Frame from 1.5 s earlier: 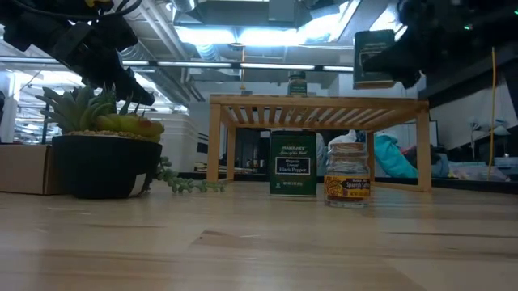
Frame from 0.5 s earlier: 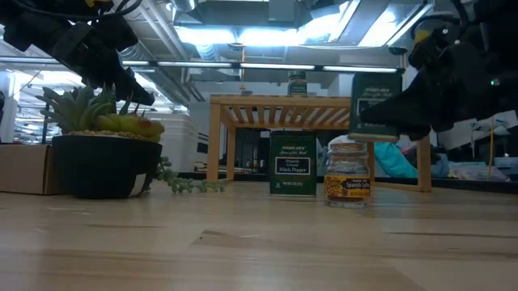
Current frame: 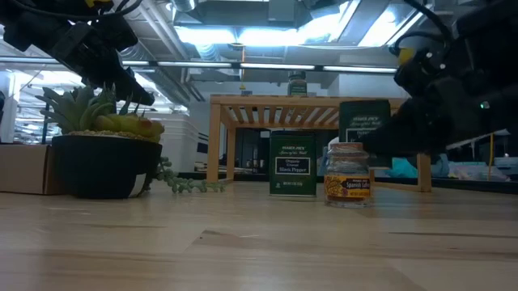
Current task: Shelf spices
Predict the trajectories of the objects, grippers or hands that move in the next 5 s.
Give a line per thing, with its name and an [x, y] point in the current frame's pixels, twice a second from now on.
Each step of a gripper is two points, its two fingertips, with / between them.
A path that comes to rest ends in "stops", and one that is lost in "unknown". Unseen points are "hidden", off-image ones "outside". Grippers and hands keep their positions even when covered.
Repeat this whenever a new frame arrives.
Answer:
green black pepper tin: [365, 134] [363, 145] [361, 156] [359, 167] stops
robot's right gripper: [349, 145]/[349, 148] [345, 167]/[346, 168] [341, 169]/[342, 171] [335, 153]/[338, 160] [348, 126]/[348, 139] [353, 81]/[352, 96] [345, 44]/[352, 57] [321, 44]/[330, 51] [322, 57]/[329, 65] [319, 71]/[324, 78] [308, 77]/[312, 85]

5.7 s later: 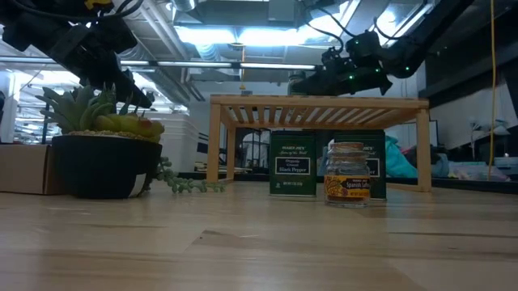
oregano jar with green lid: [297, 91] [295, 91] [305, 79] [326, 70] [373, 72] [408, 86] [421, 110] [417, 134] [412, 148] [408, 157] [411, 156]
robot's right gripper: [295, 86]/[298, 95] [294, 86]/[295, 91] [294, 75]/[295, 80] [327, 65]/[327, 72] [376, 56]/[374, 67] [409, 82]/[403, 95] [421, 105]/[415, 116] [415, 128]/[410, 137] [403, 149]/[401, 155] [402, 152]/[400, 159] [403, 148]/[400, 156]

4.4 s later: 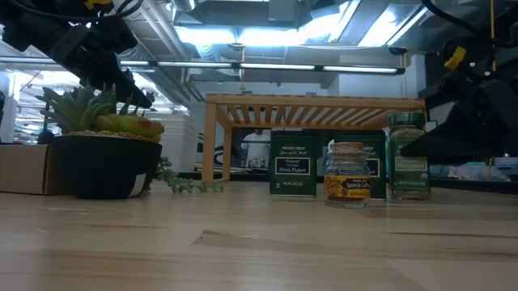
robot's left gripper: [150, 106]/[146, 102] [150, 106]/[146, 102] [150, 106]/[146, 102] [150, 106]/[146, 102] [150, 106]/[146, 102] [150, 106]/[146, 102] [150, 106]/[146, 102] [150, 106]/[146, 102] [183, 51]/[181, 43] [192, 116]/[191, 111] [225, 120]/[223, 111]
robot's right gripper: [402, 152]/[400, 159] [403, 150]/[400, 158] [409, 141]/[403, 153] [414, 147]/[405, 156] [421, 140]/[403, 157] [407, 88]/[392, 111] outside/[400, 19] outside outside outside outside

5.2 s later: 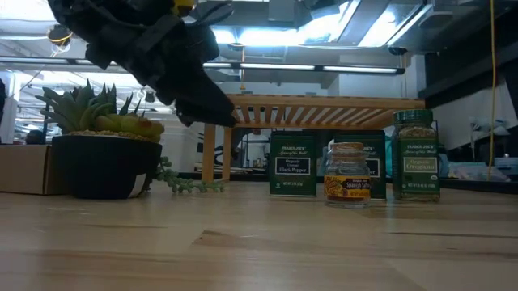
green black pepper tin: [293, 164] [293, 164] [293, 164] [293, 164] [293, 164] [294, 161] [298, 95] [313, 30] [331, 36] [347, 57] [353, 74]
robot's left gripper: [234, 124]/[231, 111] [251, 147]/[254, 140] [271, 153]/[275, 148] [284, 153]/[289, 147] [298, 156]/[301, 153] [298, 155]/[301, 153] [299, 89]/[302, 83] [316, 14]/[318, 9] [326, 34]/[328, 30] [353, 45]/[355, 41] [356, 63]/[357, 60]

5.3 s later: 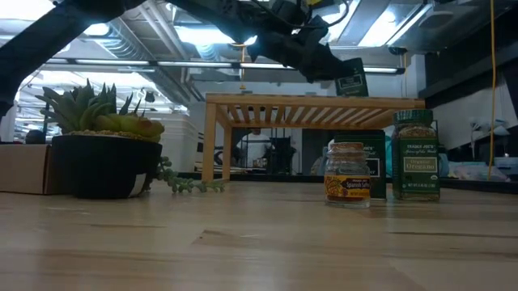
green black pepper tin: [360, 166] [360, 166] [360, 166] [360, 166] [360, 166] [360, 166] [360, 166] [360, 166] [360, 166] [373, 165] [378, 165]
robot's left gripper: [352, 76]/[353, 73] [356, 69]/[360, 65] [361, 64]/[365, 60] [357, 61]/[362, 59] [345, 34]/[348, 30] [278, 57]/[273, 51] [261, 116]/[254, 112] [301, 146]/[302, 146] [327, 135]/[329, 131] [343, 147]/[346, 145] [343, 150]/[346, 150]
robot's right gripper: outside outside outside outside outside outside outside/[452, 5] stops

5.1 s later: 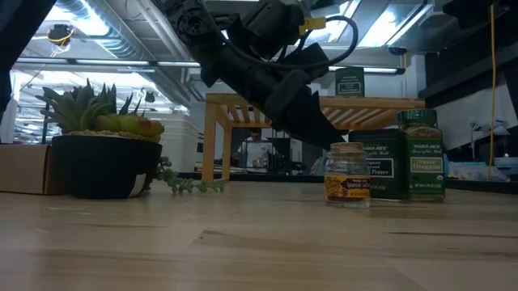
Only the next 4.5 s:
green black pepper tin: [378, 165] [379, 165] [379, 165] [379, 165] [381, 165] [383, 165] [382, 141] [365, 85] [335, 60] [328, 60]
robot's left gripper: [342, 151]/[345, 150] [347, 148]/[349, 145] [345, 148]/[349, 146] [359, 141]/[363, 140] [365, 138]/[368, 135] [372, 153]/[374, 153] [372, 148]/[374, 148] [358, 72]/[359, 71] [324, 57]/[327, 55] [322, 47]/[324, 43]

